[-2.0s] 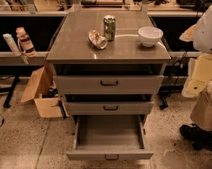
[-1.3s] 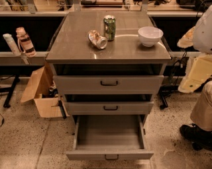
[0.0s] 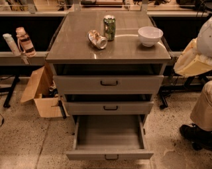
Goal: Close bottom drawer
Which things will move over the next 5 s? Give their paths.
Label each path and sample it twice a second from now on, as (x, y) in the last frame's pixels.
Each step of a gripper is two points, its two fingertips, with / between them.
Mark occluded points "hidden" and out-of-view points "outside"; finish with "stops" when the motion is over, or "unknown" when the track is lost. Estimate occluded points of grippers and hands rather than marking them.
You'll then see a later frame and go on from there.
robot gripper with yellow fingers: (174, 67)/(176, 72) (172, 77)/(174, 81) (168, 85)/(170, 89) (164, 93)/(166, 97) (161, 98)/(164, 103) (158, 102)/(161, 107) (156, 108)/(159, 114) (154, 117)/(157, 123) (154, 125)/(156, 130) (154, 132)/(157, 137) (154, 135)/(156, 141)

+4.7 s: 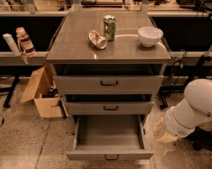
robot gripper with yellow fingers: (154, 134)/(157, 139) (153, 136)/(156, 141) (150, 140)/(152, 146) (145, 146)/(147, 151) (142, 148)/(144, 153) (140, 150)/(141, 154) (137, 151)/(138, 155) (135, 153)/(136, 157) (134, 157)/(136, 161) (134, 161)/(135, 164) (134, 162)/(135, 165)

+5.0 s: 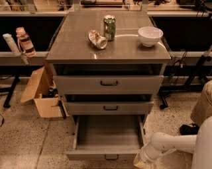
grey drawer with black handle: (110, 138) (110, 138) (110, 138) (110, 138) (109, 137) (109, 136) (109, 135) (109, 134) (109, 134) (109, 130) (109, 129)
robot gripper with yellow fingers: (134, 162)/(135, 165) (134, 162)/(135, 165) (134, 162)/(135, 165) (134, 162)/(135, 165) (132, 159)/(133, 162) (132, 158)/(133, 161) (132, 157)/(133, 160) (132, 155)/(133, 161) (133, 149)/(133, 168) (135, 140)/(133, 166) (135, 140)/(132, 163)

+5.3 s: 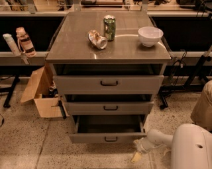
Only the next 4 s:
grey drawer with black handle: (109, 129) (109, 129) (109, 129) (109, 128) (109, 127) (109, 125) (109, 124) stops
robot gripper with yellow fingers: (134, 141)/(132, 162) (131, 147)/(131, 156) (128, 147)/(129, 149) (127, 143)/(128, 145) (127, 141)/(128, 143) (126, 138)/(127, 140) (126, 136)/(127, 138) (126, 135)/(127, 140) (128, 132)/(126, 145)

